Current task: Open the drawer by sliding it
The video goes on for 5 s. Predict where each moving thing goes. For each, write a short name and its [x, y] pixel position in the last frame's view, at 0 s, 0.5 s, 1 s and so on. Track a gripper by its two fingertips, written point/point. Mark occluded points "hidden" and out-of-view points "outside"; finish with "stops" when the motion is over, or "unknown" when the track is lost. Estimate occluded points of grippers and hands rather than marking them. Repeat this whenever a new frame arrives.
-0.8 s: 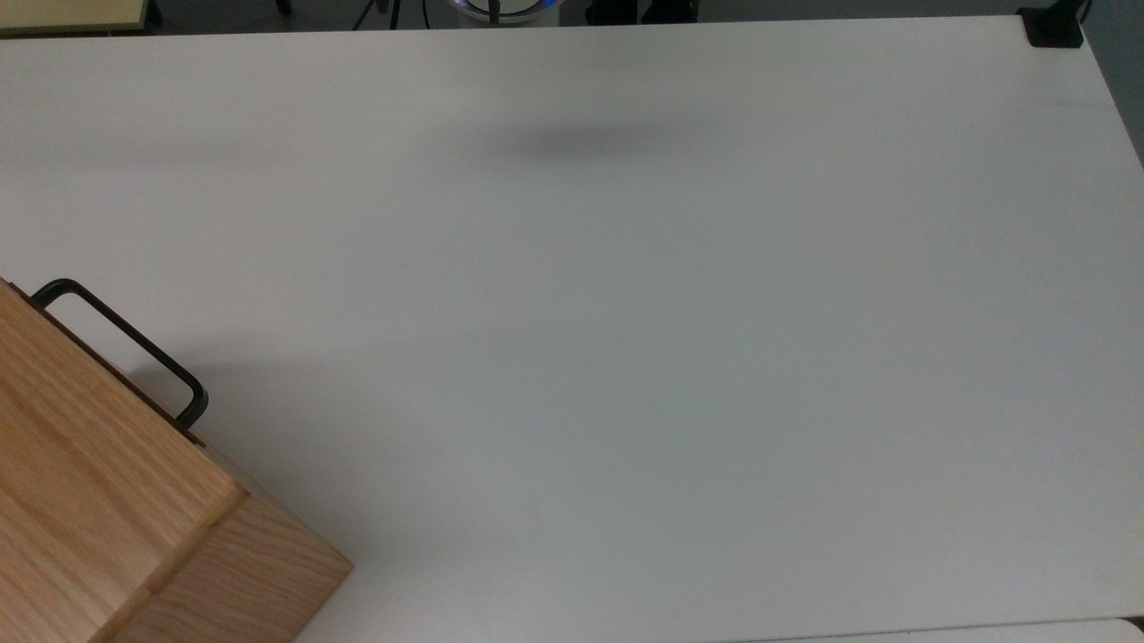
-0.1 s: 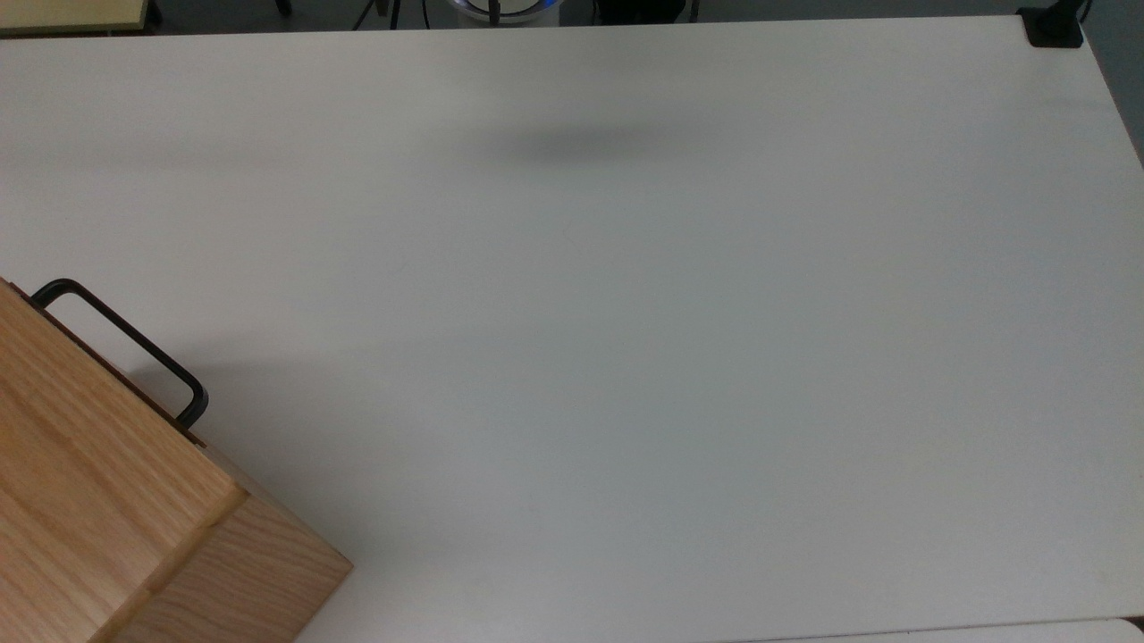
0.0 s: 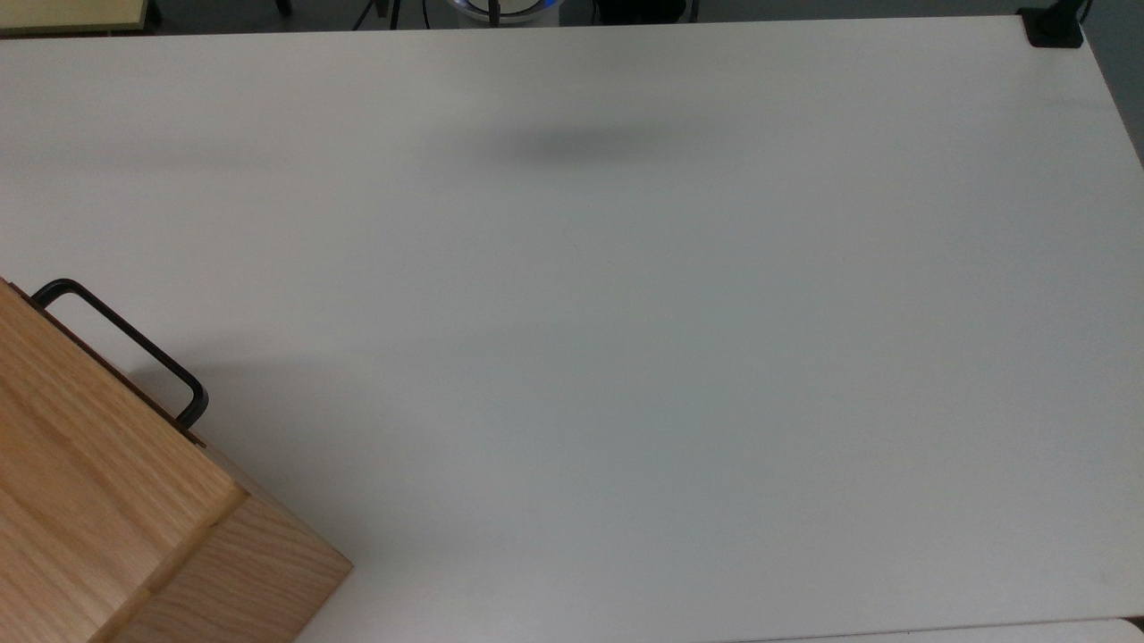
wooden drawer with black handle: [68, 425] [68, 425] [68, 425] [68, 425] [68, 425] [68, 425] [68, 425] [68, 425] [68, 425] [85, 411] [143, 358]
gripper: [390, 10]/[493, 19] [371, 74]/[476, 71] [270, 155]/[382, 140] [190, 232]/[301, 214] [132, 294]/[232, 278] [100, 324]/[179, 310] [97, 346]/[150, 335] [106, 348]/[150, 339] [123, 348]/[141, 344] [131, 342]/[149, 338] [214, 276]/[230, 272]

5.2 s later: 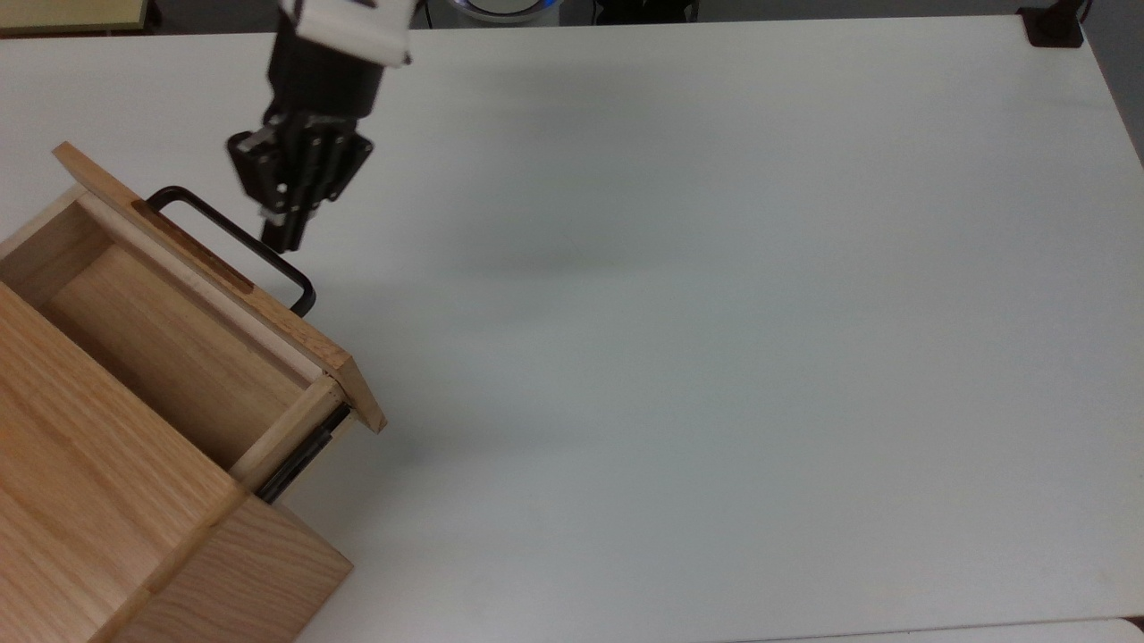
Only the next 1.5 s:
gripper: [268, 250]/[280, 248] [309, 230]/[312, 230] [392, 161]/[444, 155] [450, 53]/[540, 47]

